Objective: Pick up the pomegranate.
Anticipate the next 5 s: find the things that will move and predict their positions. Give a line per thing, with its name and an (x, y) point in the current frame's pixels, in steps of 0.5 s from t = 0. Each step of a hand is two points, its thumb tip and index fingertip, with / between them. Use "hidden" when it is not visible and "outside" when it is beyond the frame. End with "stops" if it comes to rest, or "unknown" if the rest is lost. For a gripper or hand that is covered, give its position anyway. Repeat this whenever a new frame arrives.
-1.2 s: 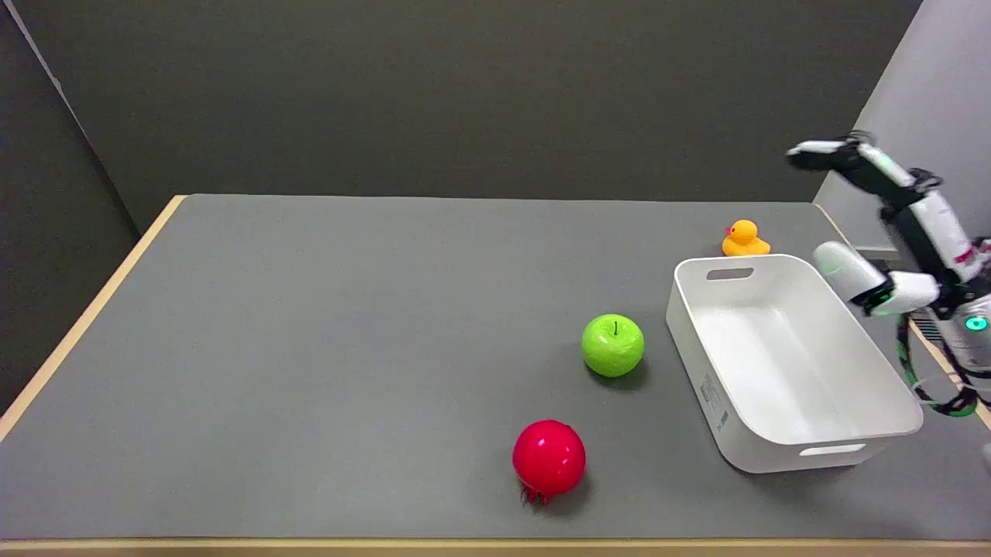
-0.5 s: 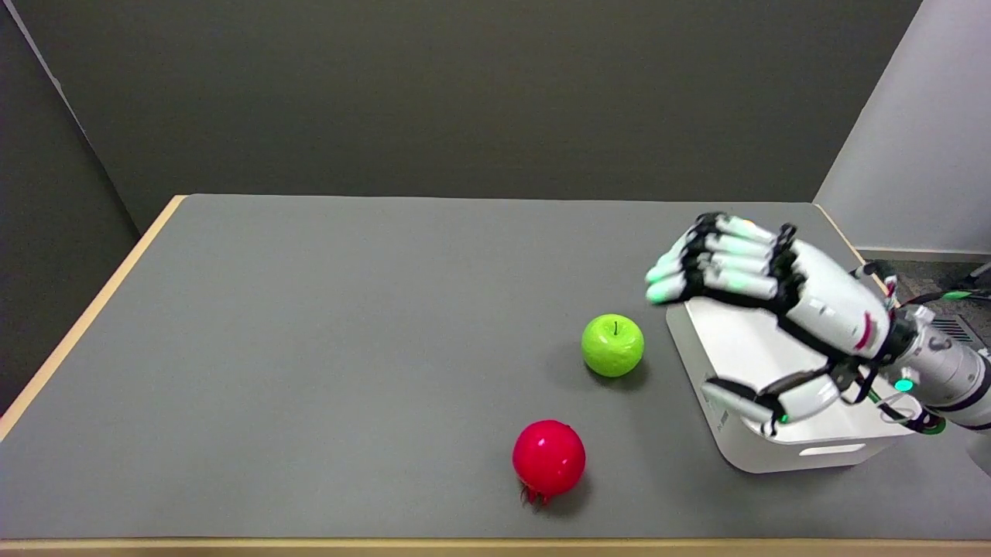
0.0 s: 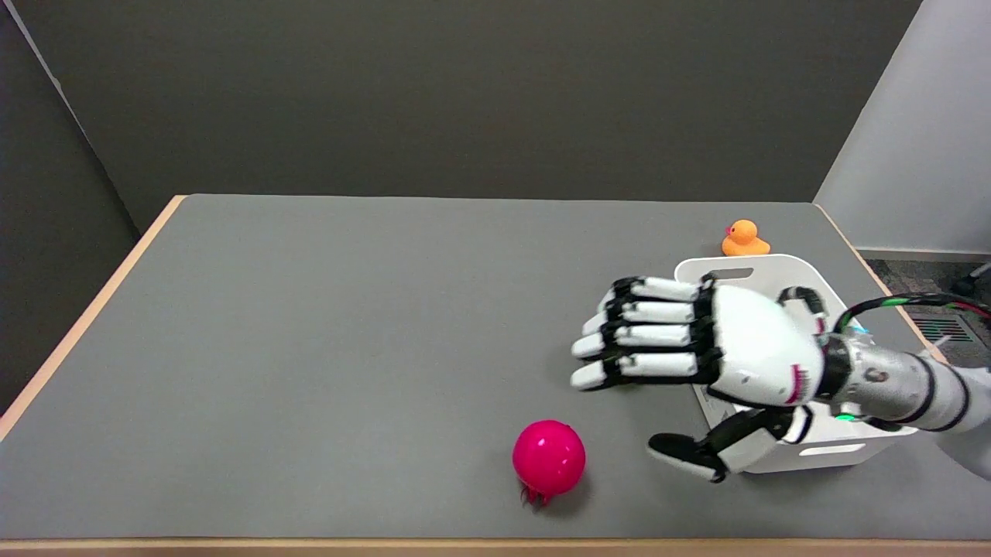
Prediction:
white robot hand: (650, 446)/(573, 381) (595, 466)/(511, 413) (596, 470)/(509, 416) (598, 475)/(506, 419) (600, 481)/(505, 425) (597, 493)/(499, 431) (581, 505)/(480, 429) (561, 508)/(467, 429) (553, 515)/(464, 438) (550, 492)/(472, 445) (552, 490)/(489, 443)

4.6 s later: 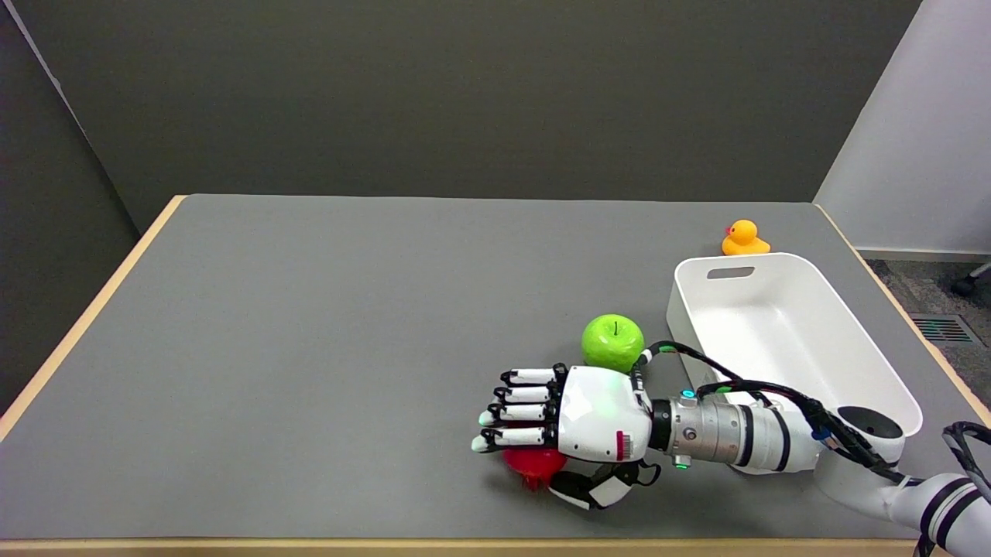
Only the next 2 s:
red pomegranate: (536, 447) (541, 444) (545, 429) (559, 377) (576, 330)
white robot hand: (550, 486)/(474, 446) (553, 491)/(493, 443) (553, 482)/(507, 425) (558, 433)/(523, 365) (568, 385)/(542, 313)

